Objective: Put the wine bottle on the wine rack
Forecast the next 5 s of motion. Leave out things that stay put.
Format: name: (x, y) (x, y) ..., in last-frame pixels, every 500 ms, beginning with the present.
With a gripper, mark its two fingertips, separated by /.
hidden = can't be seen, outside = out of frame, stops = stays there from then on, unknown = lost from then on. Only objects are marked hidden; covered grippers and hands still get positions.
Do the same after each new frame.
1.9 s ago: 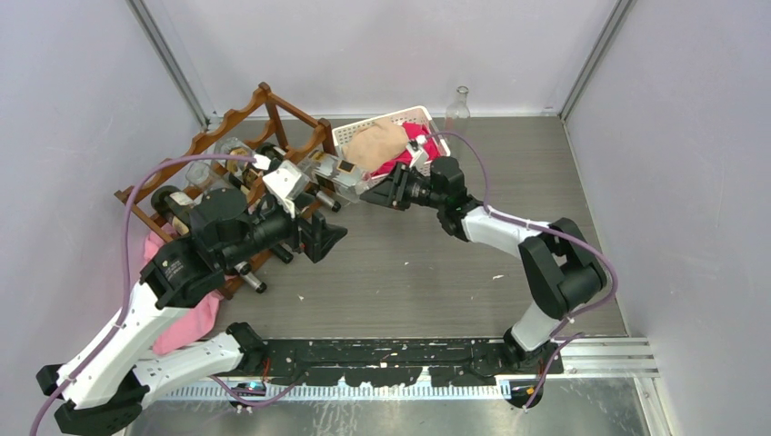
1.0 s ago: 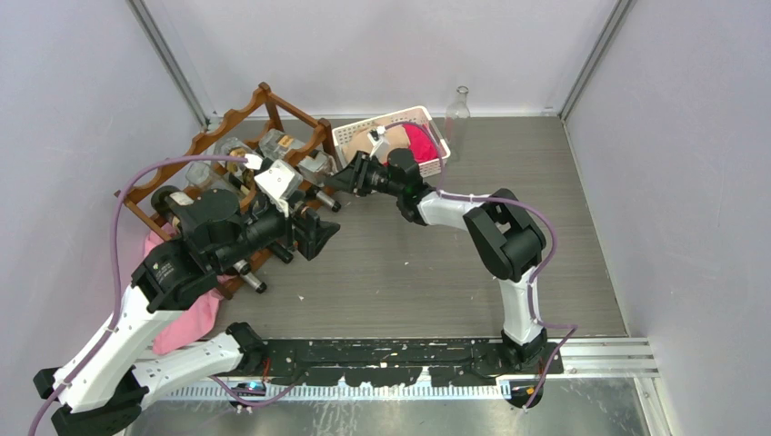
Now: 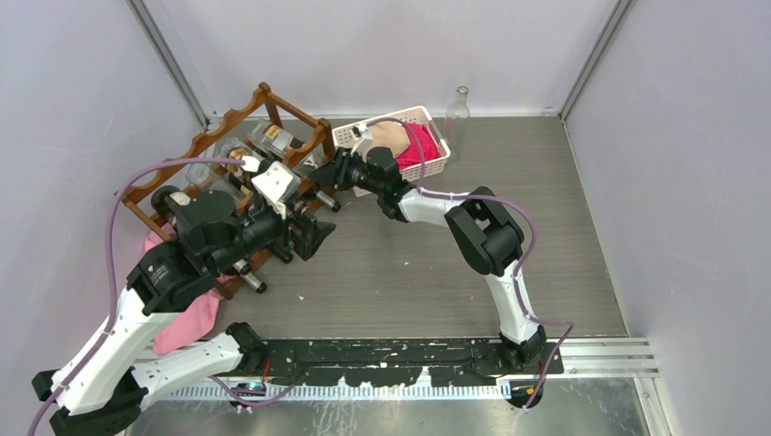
robot's left gripper: (302, 193)/(335, 223) (301, 192)/(334, 223) (301, 193)/(334, 223) (300, 193)/(334, 224) (300, 193)/(333, 224) (299, 193)/(333, 224) (299, 194)/(332, 225) (318, 177)/(348, 204) (305, 125)/(330, 112) (297, 126)/(329, 109) (330, 166)/(364, 188)
robot's right gripper: (309, 175)/(316, 174) (305, 172)/(312, 171) (303, 169)/(310, 169) (301, 168)/(308, 168) (298, 168)/(306, 166) (297, 167)/(319, 160) (312, 169)/(338, 158) (331, 187)/(357, 171) (358, 192)/(388, 175) (403, 178)/(435, 170) (453, 135)/(488, 138)

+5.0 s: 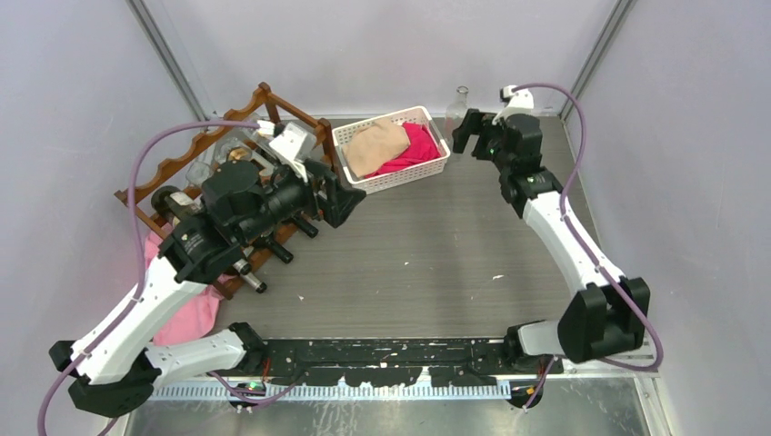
clear unlabelled glass bottle: (457, 119) (457, 119) (457, 119) (462, 136) (467, 154) (452, 192) (426, 247) (419, 251) stops
robot's left gripper: (332, 167)/(365, 190) (343, 191)/(369, 220) (341, 185)/(367, 217) (343, 186)/(369, 217) (350, 191)/(374, 224) (375, 215)/(389, 255) (397, 234)/(402, 276) (399, 244)/(406, 283) (393, 241)/(403, 278) (392, 250)/(397, 271) (394, 259)/(399, 280)
robot's right gripper: (454, 133)/(490, 136) (447, 106)/(479, 106) (445, 100)/(472, 95) (451, 101)/(463, 98) (473, 118)/(486, 118) (475, 173)/(487, 174) (453, 220)/(461, 221) (448, 220)/(454, 222) (449, 218)/(453, 220) (449, 218)/(453, 221) (447, 221)/(465, 225)

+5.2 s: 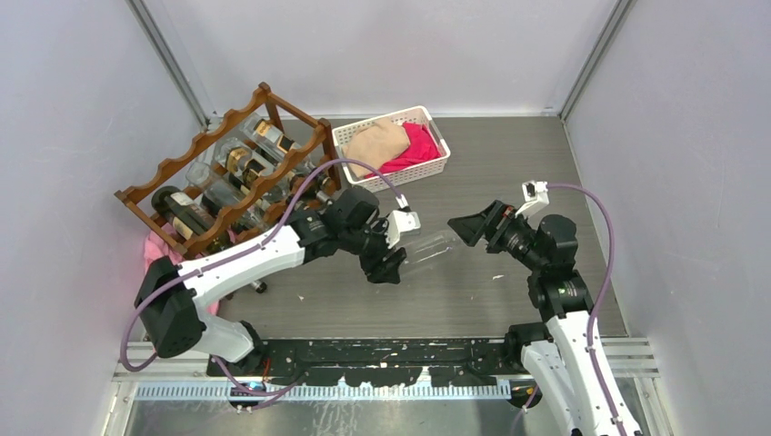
clear unlabelled glass bottle: (419, 254) (416, 256) (412, 257) (405, 265) (400, 272) (396, 278) stops
robot's left gripper: (394, 259)/(399, 278) (393, 263)/(400, 279) (391, 265)/(400, 277) (386, 271)/(394, 280) (376, 282)/(384, 290) (376, 286)/(383, 294) stops
robot's right gripper: (451, 220)/(472, 224) (470, 213)/(501, 215) (463, 225)/(495, 214) (457, 245)/(485, 214) (440, 277)/(452, 235) (428, 290)/(428, 247) (426, 293)/(415, 254) (426, 286)/(416, 249) (424, 284)/(415, 253) (422, 285)/(415, 257) (426, 287)/(420, 259)

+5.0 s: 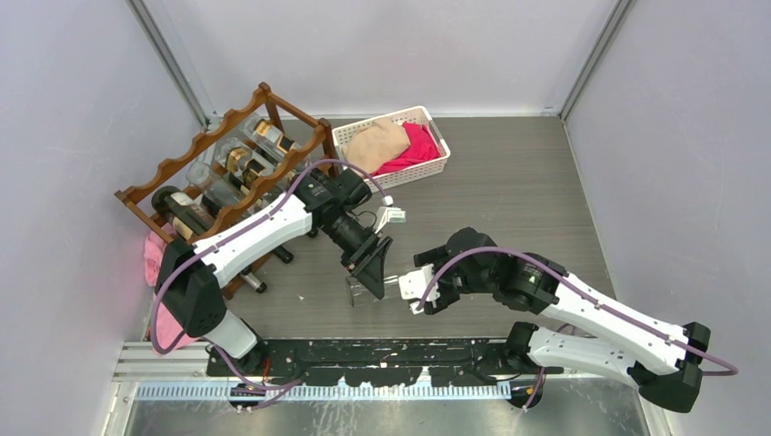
clear unlabelled glass bottle: (395, 284) (396, 284) (400, 283) (407, 280) (411, 273) (402, 243) (376, 192) (338, 142) (298, 100) (275, 97) (266, 101)
robot's left gripper: (377, 290)/(383, 296) (374, 285)/(384, 296) (370, 272)/(383, 288) (355, 247)/(373, 267) (328, 221)/(352, 248) (308, 206)/(333, 235) (302, 205)/(328, 234) (291, 188)/(320, 219) (279, 169)/(315, 198) (272, 155)/(314, 182) (269, 156)/(312, 183)
robot's right gripper: (425, 287)/(420, 259) (427, 288)/(423, 259) (434, 290)/(432, 261) (440, 292)/(441, 263) (443, 287)/(448, 258) (428, 268)/(440, 242) (398, 225)/(416, 202) (365, 153)/(387, 138) (306, 119)/(326, 108) (286, 113)/(305, 105) (273, 121)/(293, 113)

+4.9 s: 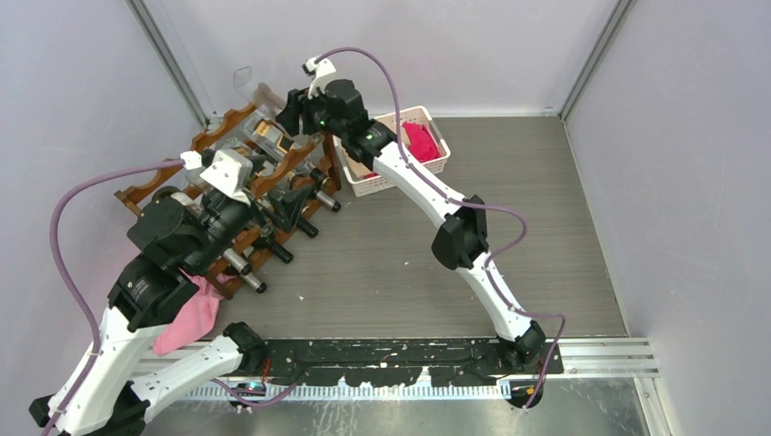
robot's left gripper: (270, 156)/(312, 183) (269, 158)/(311, 184) (267, 159)/(309, 184) (266, 159)/(309, 184) (262, 160)/(305, 185) (252, 167)/(294, 194) (272, 195)/(307, 219) (274, 169)/(310, 193) (268, 162)/(306, 186) stops
robot's right gripper: (276, 119)/(295, 111) (270, 125)/(290, 115) (272, 128)/(292, 116) (270, 131)/(294, 116) (267, 128)/(298, 110) (329, 110)/(363, 98) (441, 141)/(481, 141) (507, 112)/(549, 131) (527, 114)/(568, 139) (512, 114)/(554, 135) (509, 114)/(551, 134)

